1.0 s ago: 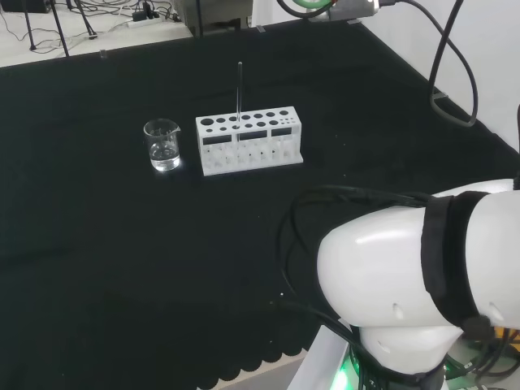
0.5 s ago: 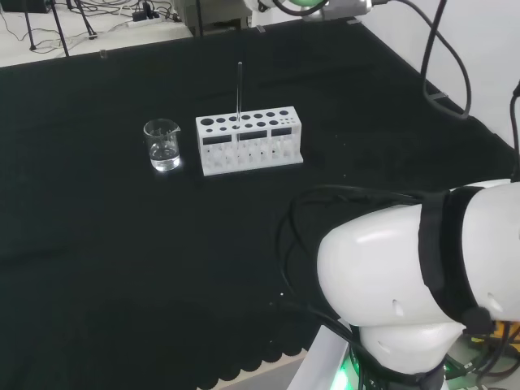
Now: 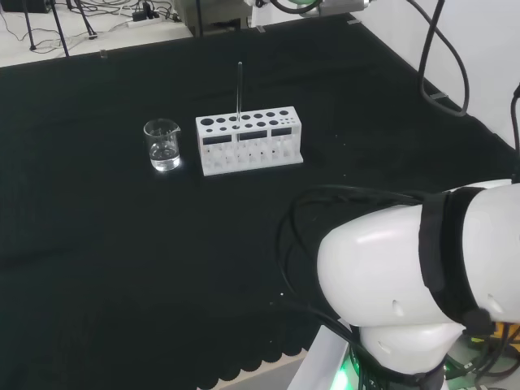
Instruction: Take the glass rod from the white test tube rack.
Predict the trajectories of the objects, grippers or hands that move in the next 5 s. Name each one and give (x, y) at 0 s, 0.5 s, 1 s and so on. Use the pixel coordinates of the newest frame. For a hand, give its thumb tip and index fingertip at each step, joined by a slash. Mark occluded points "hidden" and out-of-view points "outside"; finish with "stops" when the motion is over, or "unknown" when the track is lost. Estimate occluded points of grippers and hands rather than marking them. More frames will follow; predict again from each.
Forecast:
white robot hand: outside outside outside outside (232, 18)/(229, 0) (233, 25)/(229, 0) (233, 41)/(228, 2) (230, 54)/(222, 12) (232, 70)/(226, 29) (234, 79)/(229, 44) (236, 83)/(234, 58)

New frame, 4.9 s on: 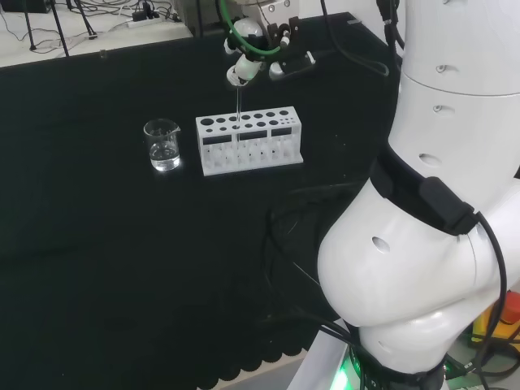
clear glass rod: (239, 110) (239, 110) (239, 110) (238, 110) (236, 110) (236, 105) (235, 100) (234, 96) (231, 77) (227, 58) (225, 46)
white robot hand: (236, 83)/(233, 55) (236, 85)/(236, 67) (238, 86)/(238, 74) (238, 86)/(239, 78) (236, 85)/(236, 78) (235, 80)/(234, 73) (234, 75)/(233, 68) (233, 70)/(232, 63) (229, 50)/(228, 43) (225, 30)/(224, 23) (223, 18)/(222, 11)

